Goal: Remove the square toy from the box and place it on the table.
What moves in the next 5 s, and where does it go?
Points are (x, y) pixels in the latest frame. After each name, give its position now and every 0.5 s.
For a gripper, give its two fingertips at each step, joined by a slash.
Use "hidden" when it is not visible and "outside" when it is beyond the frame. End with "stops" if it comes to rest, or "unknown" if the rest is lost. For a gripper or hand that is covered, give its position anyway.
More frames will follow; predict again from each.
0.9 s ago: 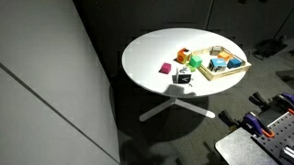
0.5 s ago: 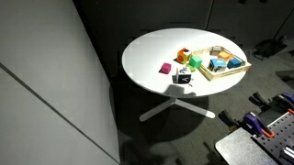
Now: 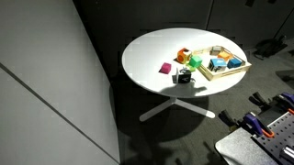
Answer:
gripper: (271, 4)/(250, 8) (273, 7)/(252, 10) (266, 17)/(246, 19) (266, 17)/(246, 19) (262, 26)/(243, 28) (250, 39)/(233, 42) (241, 48)/(226, 50) (236, 54)/(221, 56) (232, 57)/(218, 59) (228, 58)/(214, 61) (224, 60)/(211, 63)

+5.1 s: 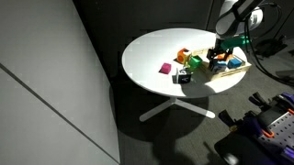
blue, black and white soft cube: (217, 66) (218, 66) (217, 65) (219, 60) (215, 56) (208, 57) (205, 65) (200, 75) stops
gripper: (224, 60)/(211, 63) (224, 62)/(213, 64) (220, 62)/(216, 63) (222, 56)/(221, 56) (217, 52)/(216, 52) (211, 54)/(209, 54) (212, 58)/(205, 59) (217, 56)/(203, 58) (227, 54)/(211, 57) (236, 51)/(220, 55) (250, 48)/(233, 54)

